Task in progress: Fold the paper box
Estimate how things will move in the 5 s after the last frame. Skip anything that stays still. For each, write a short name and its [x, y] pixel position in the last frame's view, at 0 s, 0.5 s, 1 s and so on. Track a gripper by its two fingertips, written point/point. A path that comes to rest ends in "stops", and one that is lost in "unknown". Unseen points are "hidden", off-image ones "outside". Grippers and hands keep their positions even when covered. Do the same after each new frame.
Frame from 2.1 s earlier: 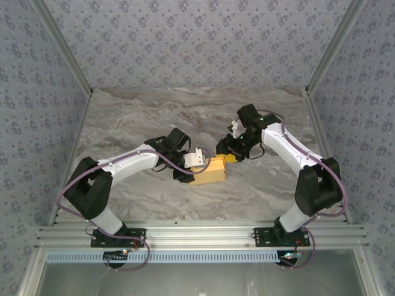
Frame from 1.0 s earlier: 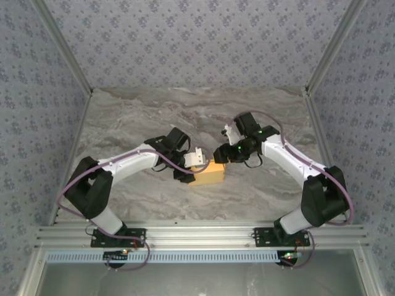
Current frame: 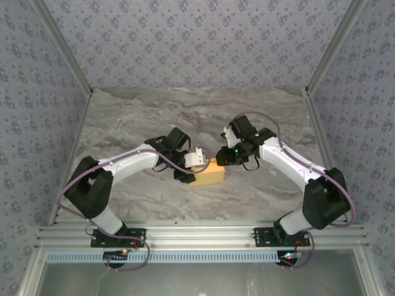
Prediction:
robot's left gripper: [194, 169]/[195, 179] [193, 169]/[194, 179] [193, 169]/[194, 179] [193, 169]/[195, 179] [194, 169]/[195, 179] [192, 169]/[191, 179] [192, 169]/[190, 179] [193, 166]/[191, 180] [175, 145]/[185, 165] [177, 147]/[192, 151] [185, 156]/[192, 161]
robot's right gripper: [218, 163]/[224, 163] [219, 160]/[224, 160] [219, 162]/[224, 162] [218, 164]/[226, 163] [227, 157]/[238, 156] [219, 163]/[228, 148] [214, 181]/[216, 163] [216, 179]/[217, 168] [217, 177]/[219, 167] stops

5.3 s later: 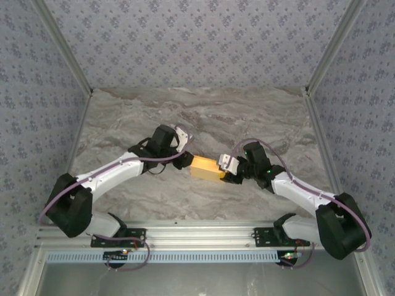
robot's left gripper: [188, 156]/[192, 158] [188, 157]/[192, 159] [190, 158]/[190, 158] [187, 159]/[187, 159] [188, 158]/[188, 158] [189, 158]/[189, 158] [189, 159]/[189, 159] [184, 161]/[191, 163] [171, 150]/[189, 151] [180, 157]/[197, 155] [180, 163]/[196, 161]

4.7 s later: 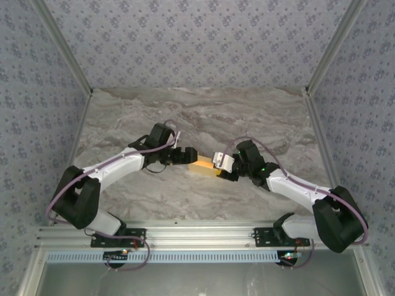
robot's left gripper: [180, 160]/[196, 158] [181, 161]/[196, 159] [182, 159]/[197, 157] [182, 158]/[197, 155] [181, 157]/[196, 154] [180, 157]/[196, 154] [168, 143]/[183, 138] [177, 155]/[191, 152] [178, 154]/[192, 152] [178, 153]/[192, 151] [169, 155]/[185, 151]
robot's right gripper: [216, 171]/[219, 163] [218, 176]/[222, 162] [221, 163]/[230, 150] [223, 162]/[232, 150] [218, 161]/[225, 150] [212, 159]/[218, 147] [212, 160]/[218, 148] [214, 162]/[219, 150] [212, 160]/[218, 146] [209, 169]/[216, 156] [208, 168]/[210, 158]

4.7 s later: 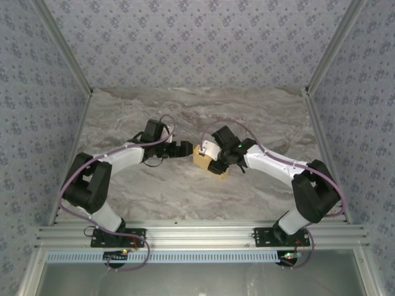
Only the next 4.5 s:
yellow paper box: [211, 162] [202, 168] [193, 173] [191, 174] [194, 170] [197, 169] stops
robot's left gripper: [178, 153]/[192, 151] [153, 147]/[169, 141] [126, 146]/[143, 138] [127, 154]/[144, 144] [125, 156]/[142, 146] [126, 154]/[143, 143] [119, 147]/[139, 141] [118, 149]/[141, 151] [117, 148]/[139, 150] [115, 140]/[136, 140]
robot's right gripper: [211, 168]/[215, 157] [200, 171]/[199, 160] [195, 177]/[192, 164] [191, 172]/[187, 153] [194, 177]/[192, 166] [200, 172]/[199, 161] [200, 176]/[206, 151] [261, 136]/[286, 132] [266, 148]/[288, 149] [263, 140]/[284, 141]

